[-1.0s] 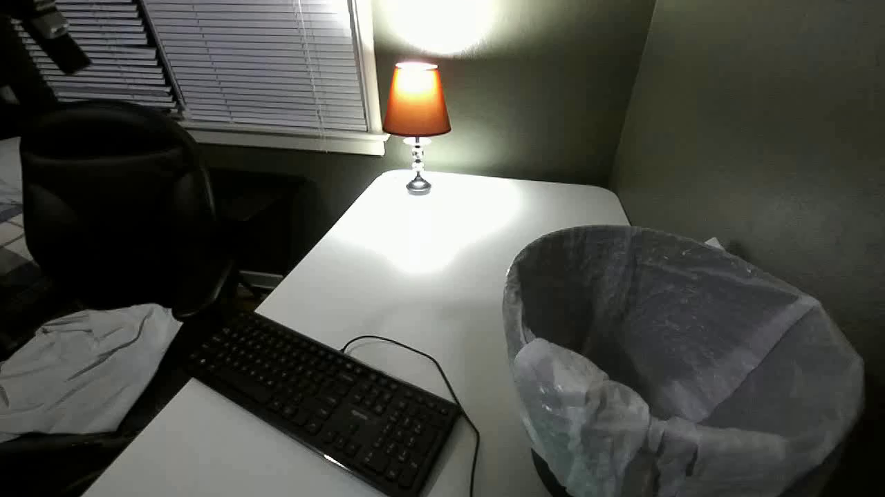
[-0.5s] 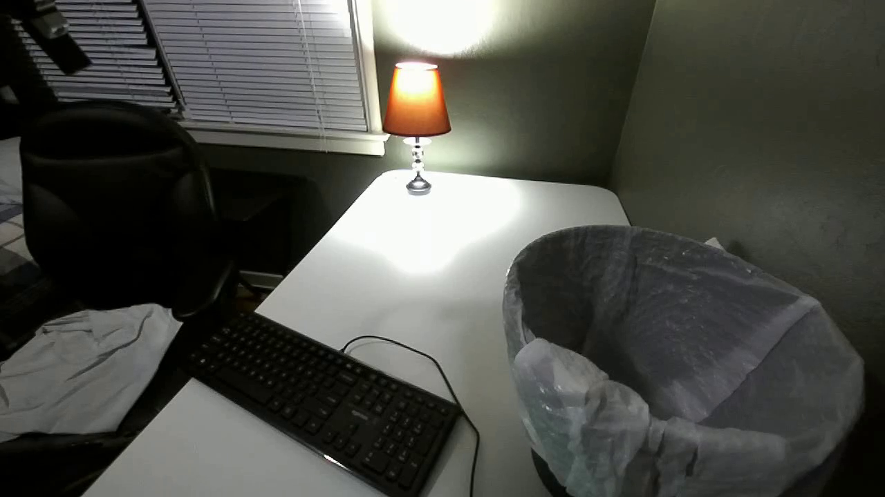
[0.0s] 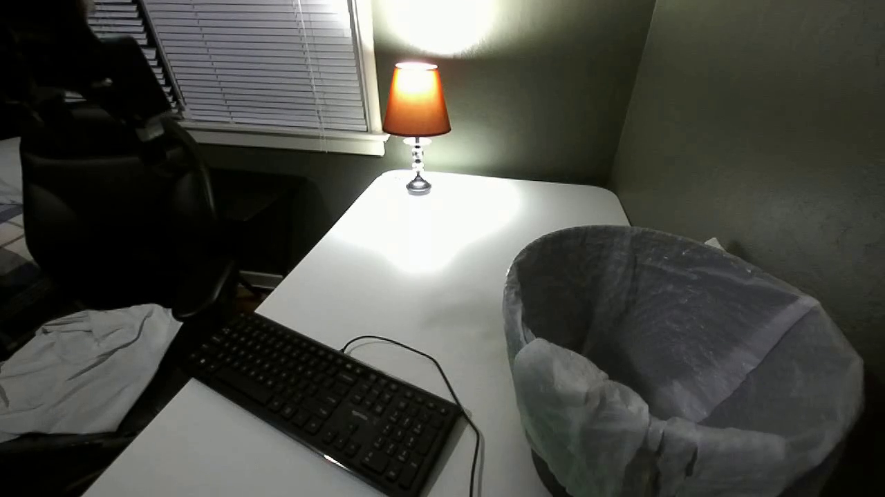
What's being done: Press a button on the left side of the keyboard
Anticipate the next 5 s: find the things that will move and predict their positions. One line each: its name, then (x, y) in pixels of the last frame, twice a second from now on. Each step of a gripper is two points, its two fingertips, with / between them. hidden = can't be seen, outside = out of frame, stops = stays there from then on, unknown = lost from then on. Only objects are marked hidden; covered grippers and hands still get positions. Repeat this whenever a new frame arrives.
black robot gripper: (155, 179)/(113, 193) (184, 250)/(151, 251) (201, 287)/(181, 283) (204, 295)/(196, 291) (197, 311)/(192, 307) (195, 320)/(190, 316) (198, 326)/(193, 322) (203, 331)/(197, 327) (206, 334)/(201, 330) stops

